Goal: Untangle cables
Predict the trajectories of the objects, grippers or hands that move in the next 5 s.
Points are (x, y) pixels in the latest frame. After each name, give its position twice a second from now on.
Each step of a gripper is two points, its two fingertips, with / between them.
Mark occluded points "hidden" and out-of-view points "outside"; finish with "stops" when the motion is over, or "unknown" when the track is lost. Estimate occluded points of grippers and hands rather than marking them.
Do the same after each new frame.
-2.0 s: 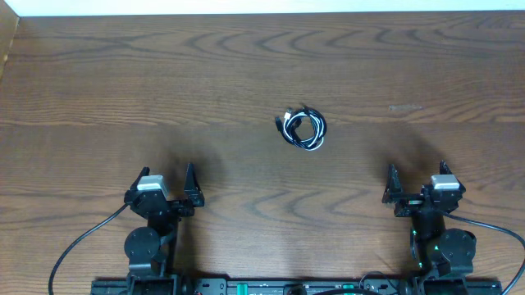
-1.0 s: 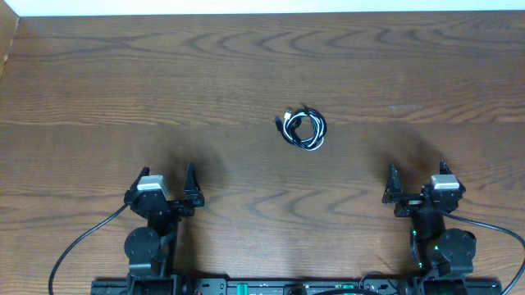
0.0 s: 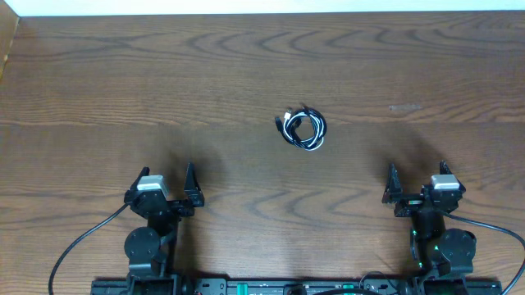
robot's left gripper: (150, 169)/(191, 165) (150, 169)/(191, 165) (150, 169)/(191, 165) (150, 169)/(191, 165) (151, 177)/(192, 173) (150, 153)/(173, 151) (153, 124)/(197, 125) (171, 129)/(213, 137) (190, 123)/(229, 137) (211, 121)/(247, 140) (204, 101)/(242, 110)
robot's right gripper: (392, 164)/(438, 163) (392, 164)/(438, 163) (392, 164)/(438, 163) (392, 164)/(438, 163) (392, 164)/(438, 163) (391, 164)/(437, 161) (389, 167)/(438, 159) (401, 100)/(435, 89) (373, 100)/(417, 84) (387, 98)/(436, 89) (414, 77)/(469, 76)

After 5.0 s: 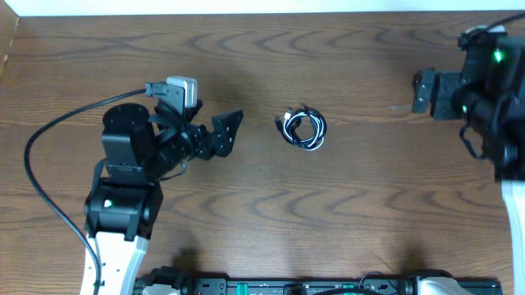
black cable: (303, 127) (303, 127) (303, 127) (303, 127) (303, 127) (302, 128) (301, 130) (302, 133) (306, 120) (310, 95) (304, 99)
white cable: (304, 130) (304, 130) (304, 130) (304, 130) (304, 130) (303, 131) (303, 132) (304, 134) (309, 122) (308, 97) (303, 100)
robot's left gripper: (204, 101)/(242, 110) (242, 103)/(276, 116) (252, 114)/(285, 128) (230, 119)/(266, 129) (215, 123)/(251, 128) (232, 126)/(264, 137) (234, 129)/(265, 140) (233, 135)/(265, 146) (233, 136)/(264, 148) (248, 114)/(276, 126) (263, 108)/(286, 120)
robot's right gripper: (414, 77)/(469, 76) (384, 94)/(429, 94) (373, 108)/(401, 108) (334, 121)/(356, 117) (314, 131)/(332, 126) (316, 126)/(331, 121) (314, 125)/(327, 121) (319, 132)/(319, 132) (318, 103)/(318, 103) (324, 91)/(324, 91) (320, 92)/(320, 92)

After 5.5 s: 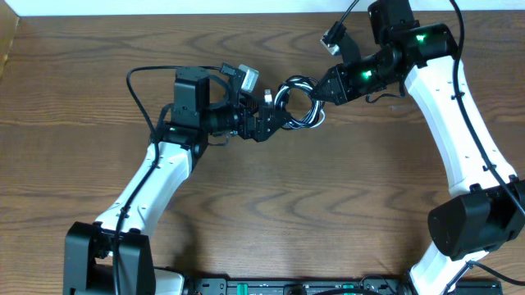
black cable: (299, 102) (297, 103) (295, 103) (292, 103) (286, 102) (275, 101) (273, 103) (276, 105) (273, 104) stops
white cable: (298, 103) (296, 104) (295, 104) (291, 104) (282, 102) (273, 101) (272, 105) stops
robot's left gripper: (269, 103)/(290, 115) (276, 95)/(286, 103) (278, 97)/(283, 100) (278, 97)/(279, 97) (267, 92)/(268, 93) (258, 94)/(260, 94) (257, 95)/(259, 96) (266, 99)/(267, 99) (260, 98)/(262, 98) stops
robot's right gripper: (313, 94)/(313, 94) (311, 94)/(311, 94) (311, 94)/(311, 94) (313, 95)/(313, 95) (330, 98)/(337, 97) (302, 112)/(310, 108) (298, 99)/(305, 95) (289, 99)/(300, 93) (290, 97)/(307, 87) (283, 100)/(299, 90) (282, 101)/(296, 91)

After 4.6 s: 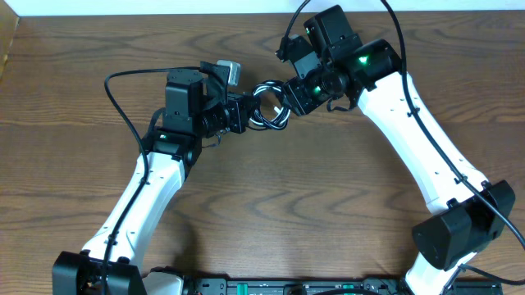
robot's right gripper: (282, 101)/(297, 91) (282, 100)/(295, 90) (290, 94)/(291, 94) (311, 89)/(311, 89) (305, 98)/(314, 92) (292, 104)/(298, 99) (298, 98)/(298, 98) (354, 87)/(354, 87) (313, 98)/(322, 93) (293, 104)/(302, 96) (301, 109)/(305, 106)

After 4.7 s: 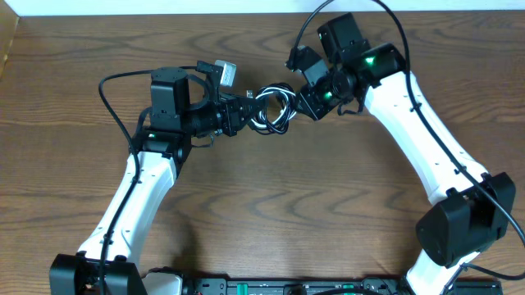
black cable: (273, 109) (274, 110) (268, 113) (272, 113) (274, 107) (275, 102) (273, 109) (274, 116) (295, 115) (314, 132) (317, 136)
white cable: (273, 109) (274, 110) (270, 112) (272, 112) (274, 106) (275, 102) (273, 108) (273, 114) (289, 115) (305, 130) (308, 134)
robot's left gripper: (261, 102)/(262, 103) (261, 103)/(262, 103) (257, 106)/(259, 106) (260, 106)/(262, 106) (267, 103)/(268, 104) (271, 100)/(272, 101) (267, 107)/(268, 108) (267, 107)/(268, 108) (250, 100)/(263, 102) (243, 105)/(261, 107) (248, 111)/(267, 112)
robot's right gripper: (297, 107)/(303, 102) (299, 110)/(308, 103) (298, 109)/(309, 101) (294, 103)/(306, 94) (294, 103)/(306, 94) (294, 104)/(306, 96) (281, 110)/(292, 100) (289, 103)/(289, 103) (306, 103)/(306, 103) (296, 99)/(296, 99) (309, 104)/(319, 99)

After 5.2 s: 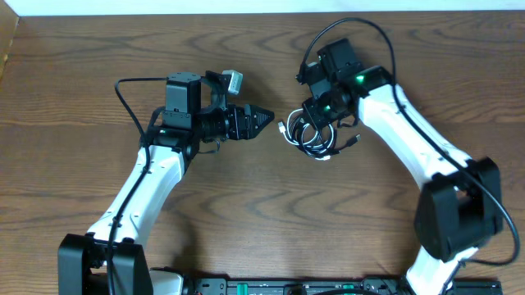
black cable: (317, 136) (317, 136) (315, 139) (315, 139) (314, 142) (311, 140) (310, 128) (312, 126) (316, 130) (346, 125) (331, 151)
white cable: (308, 134) (308, 134) (307, 136) (307, 136) (305, 138) (304, 135) (307, 118) (313, 108) (321, 104) (352, 102) (340, 134)
robot's left gripper: (254, 113)/(273, 115) (258, 115)/(275, 117) (258, 118)/(275, 119) (257, 116)/(275, 119) (256, 118)/(274, 120) (256, 119)/(274, 121) (256, 119)/(274, 121) stops
robot's right gripper: (305, 116)/(314, 112) (308, 109)/(310, 107) (314, 73)/(314, 73) (310, 107)/(321, 102) (301, 118)/(306, 115) (283, 113)/(283, 113) (304, 73)/(304, 73) (313, 67)/(313, 67) (340, 44)/(340, 44) (370, 40)/(370, 40) (355, 48)/(355, 48)

